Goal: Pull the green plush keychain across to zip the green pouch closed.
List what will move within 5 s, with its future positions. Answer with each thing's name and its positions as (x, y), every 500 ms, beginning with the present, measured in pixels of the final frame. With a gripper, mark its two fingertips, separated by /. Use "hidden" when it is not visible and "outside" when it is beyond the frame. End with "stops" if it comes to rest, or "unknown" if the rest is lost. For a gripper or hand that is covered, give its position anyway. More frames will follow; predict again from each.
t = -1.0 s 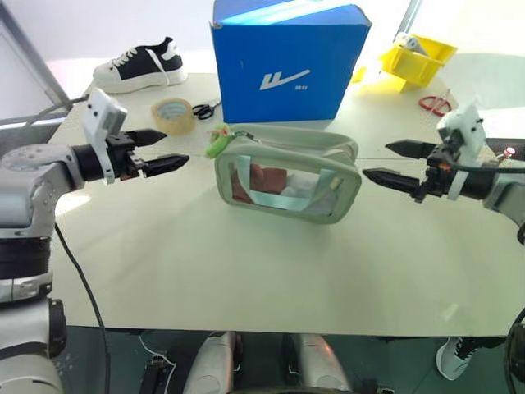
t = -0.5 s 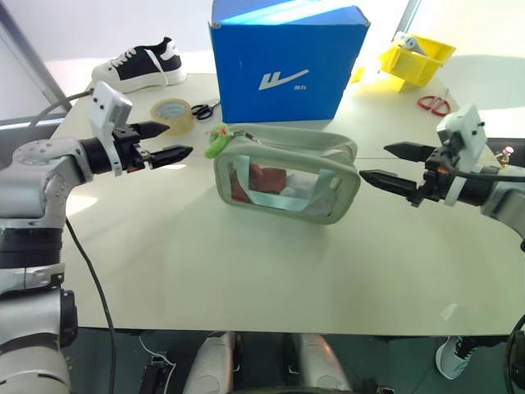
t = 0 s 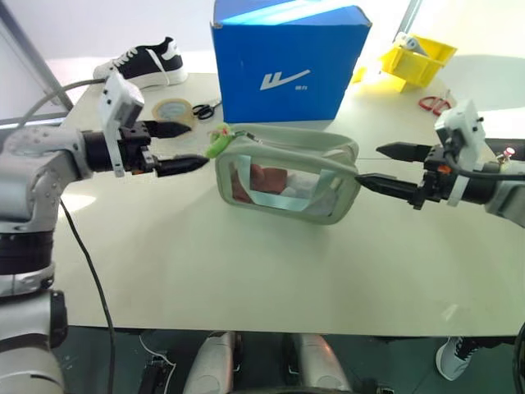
green pouch with clear window: (288, 173) (280, 169) (265, 164) stops
green plush keychain: (218, 141) (212, 138) (199, 136) (204, 129) (204, 128) (202, 126) (203, 128) (207, 118) (226, 105) (245, 117) (244, 119)
left gripper: (210, 159)/(192, 129) (211, 172)/(194, 140) (203, 175)/(183, 150) (208, 147)/(185, 136) (217, 145)/(203, 137) (213, 143)/(203, 137) (211, 140)/(199, 130) (211, 122)/(206, 118) (229, 122)/(222, 108) (241, 153)/(231, 129) (223, 151)/(212, 138)
right gripper: (354, 177)/(376, 149) (329, 169)/(341, 158) (314, 164)/(325, 155) (316, 171)/(326, 163) stops

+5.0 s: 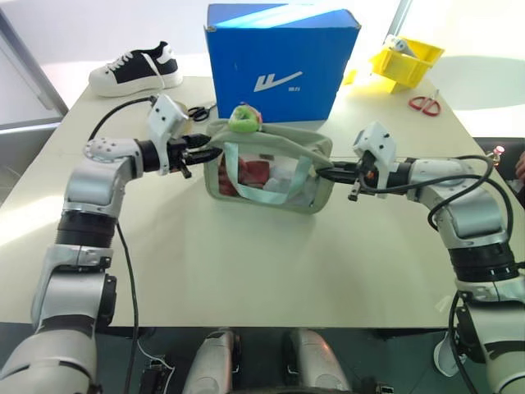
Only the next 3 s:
green pouch with clear window: (267, 167) (268, 164) (274, 165) stops
green plush keychain: (244, 119) (244, 117) (246, 120) (291, 98) (343, 98) (344, 165) (346, 185)
left gripper: (223, 151)/(212, 138) (218, 150)/(210, 145) stops
right gripper: (315, 172)/(326, 163) (313, 171)/(330, 140) (217, 140)/(230, 101) (265, 94)/(273, 77) (324, 84)/(329, 79) (336, 157)/(339, 152) (339, 160)/(358, 150)

